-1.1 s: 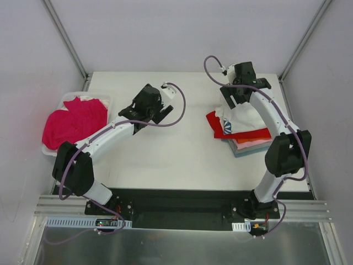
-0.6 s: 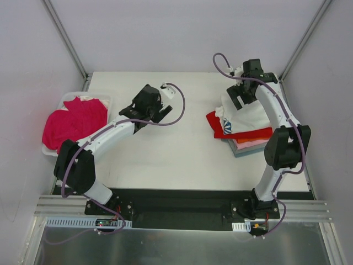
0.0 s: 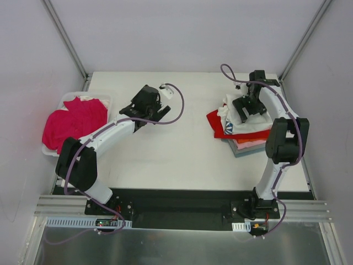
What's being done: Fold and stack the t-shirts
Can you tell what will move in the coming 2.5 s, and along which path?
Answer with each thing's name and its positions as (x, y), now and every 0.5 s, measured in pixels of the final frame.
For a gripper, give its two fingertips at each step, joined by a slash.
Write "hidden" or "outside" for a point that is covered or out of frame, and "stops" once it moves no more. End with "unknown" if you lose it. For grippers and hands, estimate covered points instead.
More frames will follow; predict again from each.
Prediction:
stack of folded t-shirts: (244, 126) (249, 127) (256, 131) (261, 134) (265, 137) (267, 138)
robot's left gripper: (140, 99)/(155, 113) (137, 98)/(152, 112) (134, 95)/(150, 110) (132, 100)/(147, 115) stops
robot's right gripper: (244, 122)/(260, 114) (247, 125)/(263, 119) (257, 131)/(274, 126) (263, 133)/(282, 129) (269, 138)/(288, 134) (262, 121)/(283, 114)

